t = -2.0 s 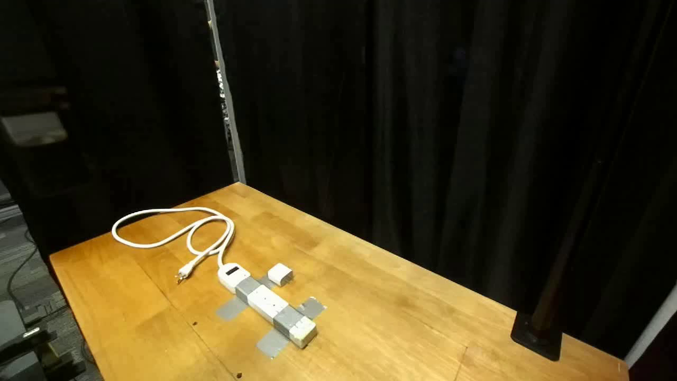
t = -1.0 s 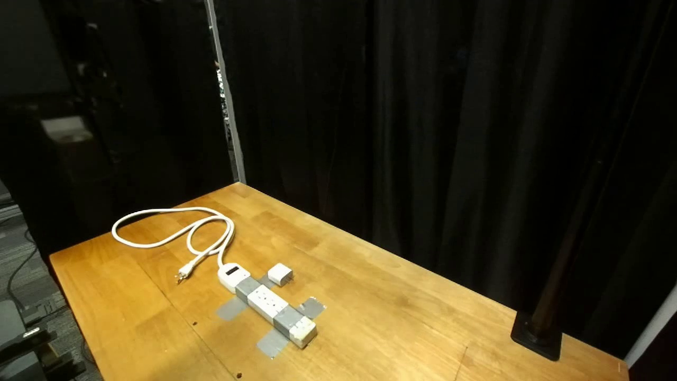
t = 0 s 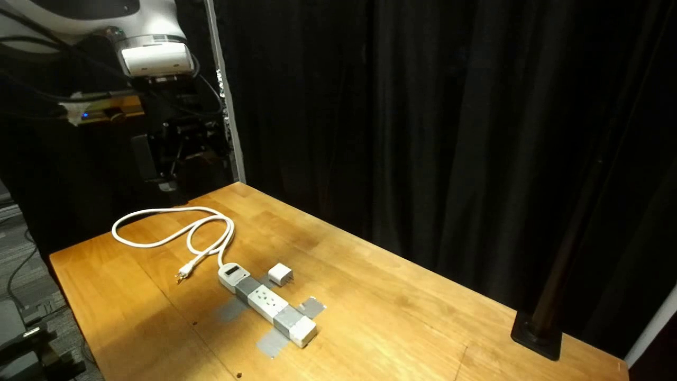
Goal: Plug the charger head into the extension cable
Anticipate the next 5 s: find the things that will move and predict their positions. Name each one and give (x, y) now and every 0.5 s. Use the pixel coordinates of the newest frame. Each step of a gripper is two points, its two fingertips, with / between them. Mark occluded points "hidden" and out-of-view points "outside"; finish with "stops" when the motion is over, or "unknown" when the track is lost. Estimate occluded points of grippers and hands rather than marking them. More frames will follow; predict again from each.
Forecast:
gripper: (186, 203)/(224, 184) (213, 203)/(248, 179) (212, 206)/(248, 183) (206, 208)/(249, 195) (263, 210)/(293, 196) (275, 231)/(302, 213) (268, 254)/(295, 235) (264, 273)/(291, 254) (273, 275)/(294, 260) (279, 276)/(296, 264) (273, 281)/(299, 262)

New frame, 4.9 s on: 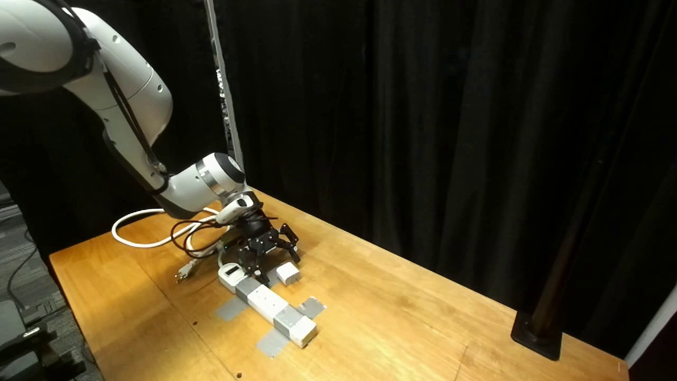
white charger head: (288, 273) (288, 273) (297, 265) (303, 256) (285, 254) (269, 263) (255, 273) (253, 272) (259, 262) (263, 280) (262, 283)
gripper: (271, 281)/(299, 262) (282, 278)/(297, 267) (284, 276)/(299, 268) (301, 254)/(317, 246) (280, 253)/(296, 244) (254, 271)/(272, 262) (243, 278)/(264, 270) (241, 277)/(262, 270) (250, 263)/(270, 258) (252, 282)/(272, 276) (249, 284)/(269, 278)

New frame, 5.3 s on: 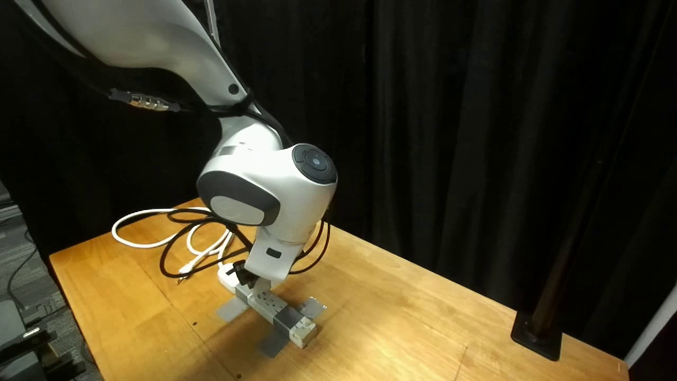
gripper: (250, 286)/(269, 279) (251, 287)/(270, 279) (252, 288)/(271, 280) (252, 288)/(271, 281) (254, 292)/(272, 284) (255, 296)/(273, 286) stops

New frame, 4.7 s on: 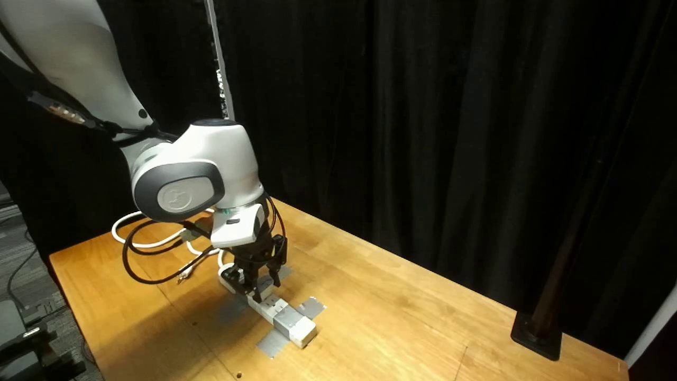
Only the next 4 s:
gripper: (259, 300)/(275, 286) (258, 300)/(275, 286) (256, 298)/(272, 285) (257, 298)/(272, 284) (255, 297)/(271, 284) (254, 297)/(271, 283) (235, 306)/(262, 285) (237, 299)/(271, 276) (234, 262)/(274, 243)

